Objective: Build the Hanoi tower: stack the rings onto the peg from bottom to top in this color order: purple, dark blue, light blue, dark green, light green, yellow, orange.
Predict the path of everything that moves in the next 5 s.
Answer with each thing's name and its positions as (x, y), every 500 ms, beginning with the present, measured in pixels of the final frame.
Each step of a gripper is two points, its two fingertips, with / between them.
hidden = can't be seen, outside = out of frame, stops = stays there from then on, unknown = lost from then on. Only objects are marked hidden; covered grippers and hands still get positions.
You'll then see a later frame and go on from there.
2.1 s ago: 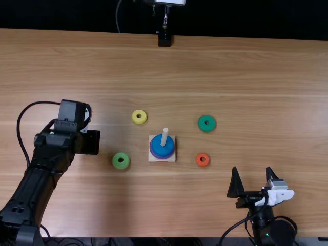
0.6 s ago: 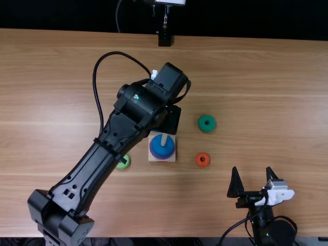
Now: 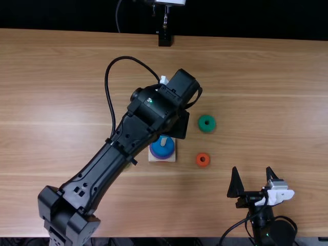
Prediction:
light blue ring: (165, 126) (164, 128) (164, 132) (163, 143) stops
robot's left gripper: (155, 122)/(178, 126) (154, 125)/(177, 128) (150, 129)/(176, 133) (146, 131)/(178, 135) (157, 102)/(191, 104) (71, 88)/(108, 82) (55, 146)/(86, 145) (56, 158)/(90, 162) (52, 162)/(87, 165) stops

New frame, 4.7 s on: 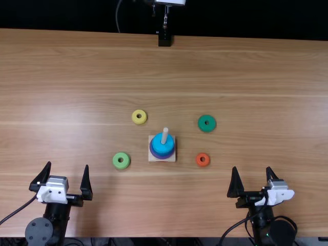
robot's right gripper: (234, 167)/(267, 166) (235, 167)/(267, 166) (252, 156)/(290, 154) (248, 118)/(286, 118) (212, 112)/(244, 104) (203, 114)/(232, 110) (194, 118)/(222, 113) (189, 118)/(217, 113) (190, 124)/(217, 119) stops

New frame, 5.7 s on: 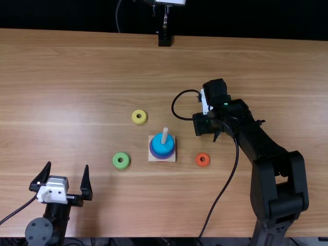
robot's right gripper: (196, 125)/(212, 122) (192, 131)/(208, 127) (187, 131)/(205, 125) (184, 125)/(203, 117) (160, 131)/(180, 120) (156, 134)/(175, 123) (156, 134)/(175, 123) (157, 136)/(176, 126) (157, 136)/(176, 126) (156, 136)/(176, 126) (153, 132)/(172, 122)

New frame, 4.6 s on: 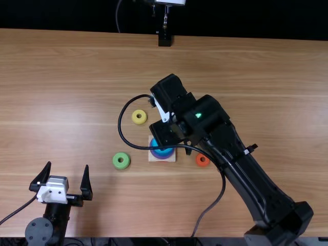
robot's right gripper: (156, 136)/(175, 125) (153, 132)/(172, 122) (155, 134)/(174, 124) (154, 138)/(178, 125) (147, 106)/(176, 93) (230, 56)/(271, 55) (252, 138)/(290, 140) (242, 164)/(275, 166) stops

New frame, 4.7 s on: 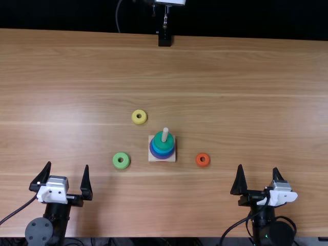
robot's left gripper: (52, 162)/(87, 165) (52, 162)/(88, 165) (41, 136)/(82, 142) (54, 127)/(92, 132) (96, 123)/(128, 134) (101, 140)/(130, 150) (105, 149)/(132, 161) (107, 153)/(133, 166) (110, 155)/(132, 167) (111, 158)/(127, 166) (111, 135)/(129, 143)

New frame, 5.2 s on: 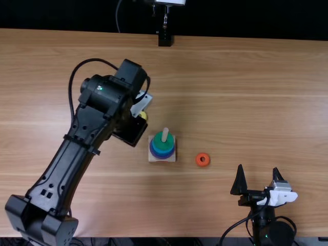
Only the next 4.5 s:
robot's left gripper: (120, 128)/(138, 138) (146, 121)/(164, 132) (154, 122)/(171, 132) (158, 124)/(176, 134) (160, 126)/(184, 139) (168, 99)/(196, 113) (129, 87)/(158, 99) (127, 101)/(151, 117) (126, 107)/(150, 122) (128, 108)/(148, 121)

